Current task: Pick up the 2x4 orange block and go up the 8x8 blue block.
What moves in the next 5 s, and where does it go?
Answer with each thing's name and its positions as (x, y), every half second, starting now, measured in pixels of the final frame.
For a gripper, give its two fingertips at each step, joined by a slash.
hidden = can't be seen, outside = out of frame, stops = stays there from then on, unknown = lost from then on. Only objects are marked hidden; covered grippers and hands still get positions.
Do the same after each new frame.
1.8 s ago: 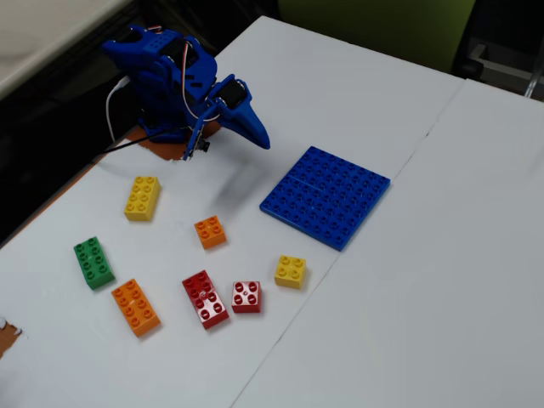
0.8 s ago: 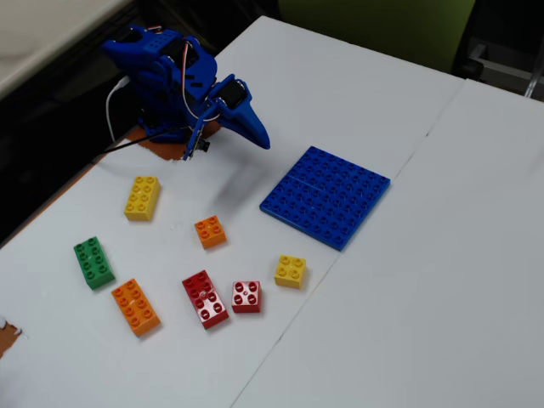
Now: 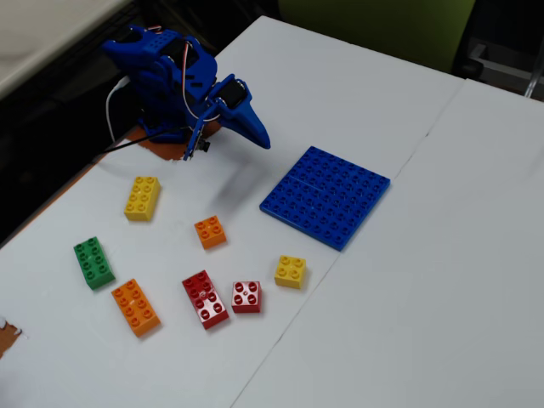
orange 2x4 block: (136, 307) (136, 307) (136, 307) (136, 307) (136, 307) (136, 307) (136, 307) (136, 307) (141, 302) (150, 295) (152, 293)
gripper: (266, 157)/(266, 157) (250, 157)/(252, 157) (235, 160)/(235, 160) (205, 177)/(205, 177) (169, 208)/(169, 208) (134, 253)/(138, 252) (103, 286)/(106, 285) (109, 317)/(118, 313) (119, 315)/(145, 305) (118, 306)/(151, 294) (114, 300)/(147, 289)

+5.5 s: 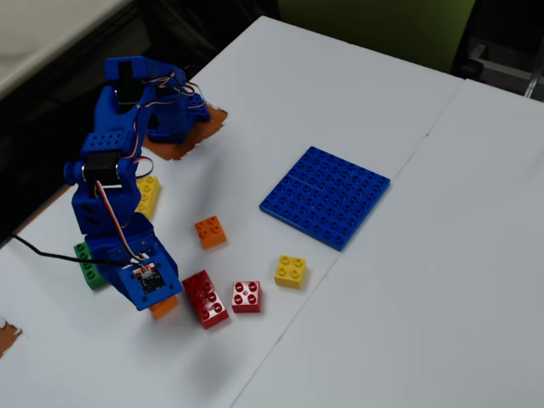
orange 2x4 block: (152, 292) (151, 289) (151, 289) (151, 289) (150, 290) (154, 274) (190, 235) (250, 189) (279, 176) (308, 163) (314, 161)
gripper: (138, 304)/(176, 288) (143, 292)/(178, 269) (136, 293)/(173, 272) (138, 305)/(175, 286) (139, 302)/(160, 291) (139, 298)/(159, 288) (170, 252)/(191, 242) (266, 189)/(282, 176) (299, 165)/(313, 152) (305, 172)/(319, 159) (305, 173)/(319, 161)

